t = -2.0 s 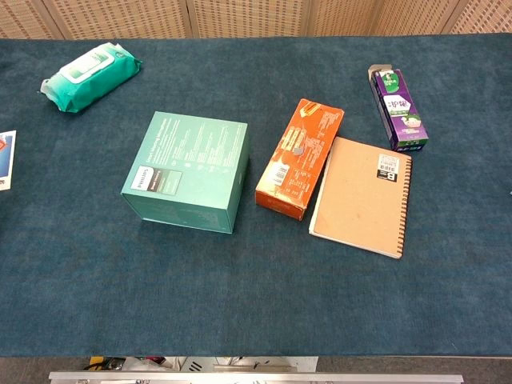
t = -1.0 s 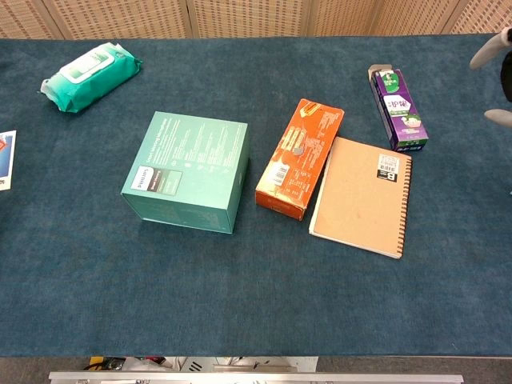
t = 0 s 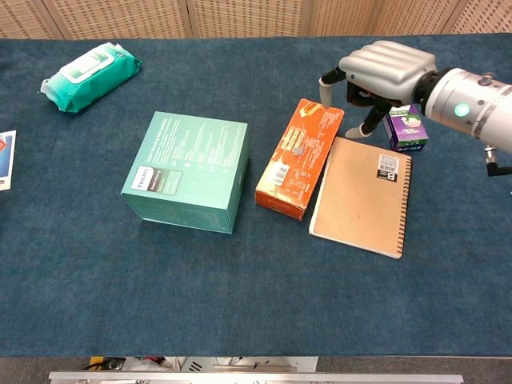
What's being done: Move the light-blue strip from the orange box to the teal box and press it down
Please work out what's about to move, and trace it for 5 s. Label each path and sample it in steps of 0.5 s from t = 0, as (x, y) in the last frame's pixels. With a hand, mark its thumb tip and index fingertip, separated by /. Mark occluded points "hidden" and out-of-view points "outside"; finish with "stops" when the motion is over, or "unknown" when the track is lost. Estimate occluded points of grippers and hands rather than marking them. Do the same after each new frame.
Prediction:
light-blue paper strip: (301, 147) (301, 147) (301, 147) (301, 147) (301, 147) (301, 145) (303, 144) (304, 142) (304, 138) (283, 130) (238, 118)
right robot hand: (348, 134)/(326, 106) (310, 130)/(294, 114) (314, 129)/(297, 114) (312, 135)/(297, 121) (312, 140)/(301, 128) (313, 141)/(306, 131) (314, 140)/(307, 132) (312, 139)/(307, 133) (311, 139)/(308, 134) (291, 131)/(289, 127) (247, 120)/(245, 115)

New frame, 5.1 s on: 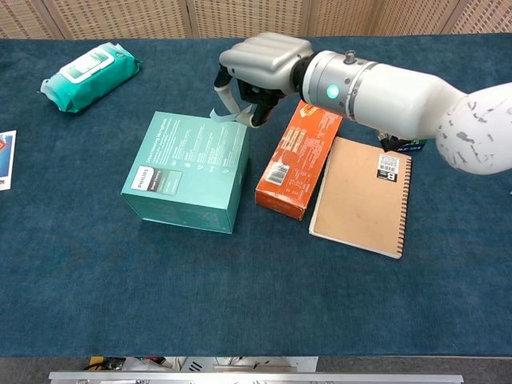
light-blue paper strip: (229, 116) (209, 133) (203, 139) (202, 141) (204, 142) (210, 144) (217, 150) stops
left robot hand: outside outside outside outside outside outside outside outside (52, 117)/(86, 102) (123, 137)/(168, 129) (165, 147)/(207, 138)
right robot hand: (238, 118)/(236, 112) (218, 133)/(216, 128) (211, 138)/(208, 133) (208, 140)/(204, 135) (210, 144)/(206, 140) (217, 150)/(213, 146) (227, 137)/(222, 133) (274, 72)/(267, 65) (376, 40)/(367, 31) (434, 39)/(426, 31) (449, 50)/(440, 42)

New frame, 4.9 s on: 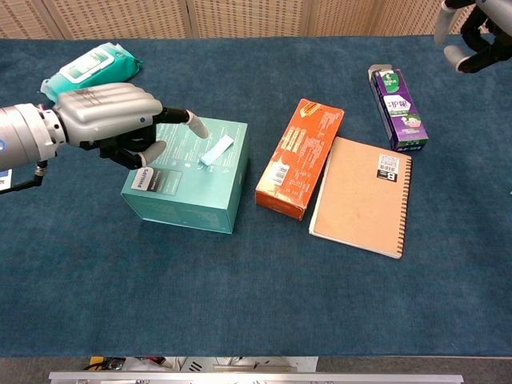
left robot hand: (162, 144)/(205, 135) (178, 158)/(217, 150) (174, 166)/(211, 159) (168, 169)/(205, 163) (163, 171)/(200, 164) (157, 172)/(194, 165) (153, 173)/(191, 165) (157, 174)/(195, 167) (155, 176)/(193, 168) (157, 175)/(195, 168) (153, 172)/(192, 163)
right robot hand: (447, 50)/(438, 42) (458, 50)/(449, 42) (461, 48)/(452, 40) (458, 49)/(449, 42) (458, 48)/(449, 41) (461, 46)/(451, 38) (464, 44)/(455, 36) (469, 43)/(460, 35) (471, 44)/(462, 36) stops

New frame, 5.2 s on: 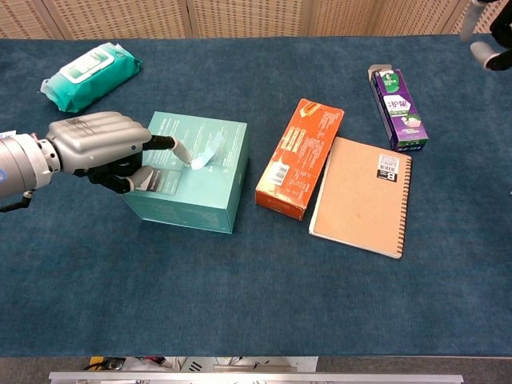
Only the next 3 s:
left robot hand: (150, 170)/(189, 161) (160, 171)/(198, 164) (155, 166)/(193, 158) (152, 169)/(190, 161) (151, 174)/(190, 166) (131, 151)/(171, 137) (51, 116)/(81, 76)
right robot hand: (474, 46)/(465, 39) (480, 44)/(471, 36) (482, 43)/(473, 35) (483, 44)/(474, 36) (484, 45)/(474, 37) outside outside

